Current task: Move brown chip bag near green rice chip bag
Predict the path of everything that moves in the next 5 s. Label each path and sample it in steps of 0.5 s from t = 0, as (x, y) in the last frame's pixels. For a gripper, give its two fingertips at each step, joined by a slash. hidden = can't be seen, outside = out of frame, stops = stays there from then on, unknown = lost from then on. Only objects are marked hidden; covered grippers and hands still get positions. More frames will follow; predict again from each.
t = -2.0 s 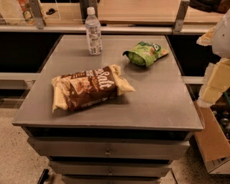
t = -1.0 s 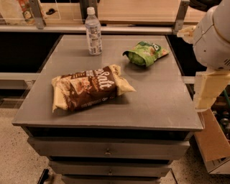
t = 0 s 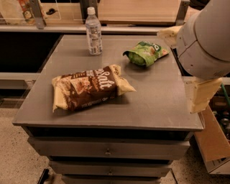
robot gripper with yellow fingers: (157, 34)/(192, 112) (154, 34)/(188, 112) (144, 36)/(179, 111) (123, 42)/(165, 106) (109, 47)/(152, 109) (100, 52)/(138, 117) (91, 52)/(123, 120) (89, 47)/(116, 117) (88, 47)/(111, 115) (86, 50)/(106, 114) (83, 53)/(101, 113)

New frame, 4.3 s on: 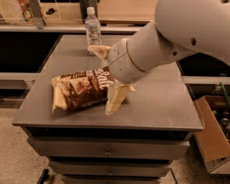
brown chip bag: (91, 88) (91, 88) (91, 88) (90, 86) (89, 84) (88, 77) (89, 75) (90, 72) (98, 70) (106, 67) (111, 65)
robot gripper with yellow fingers: (87, 49)/(108, 114) (84, 52)/(103, 114) (81, 55)/(97, 113) (81, 61)/(93, 102) (80, 67)/(89, 91) (84, 67)/(88, 78) (84, 64)/(87, 71) (85, 61)/(87, 66) (93, 57)/(95, 62) (103, 54)/(105, 58) (110, 49)/(111, 55)

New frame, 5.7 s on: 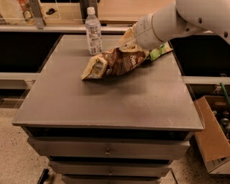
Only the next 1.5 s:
robot gripper with yellow fingers: (119, 43)/(120, 50) (118, 41)/(122, 53) (118, 39)/(123, 57) (118, 38)/(124, 59)

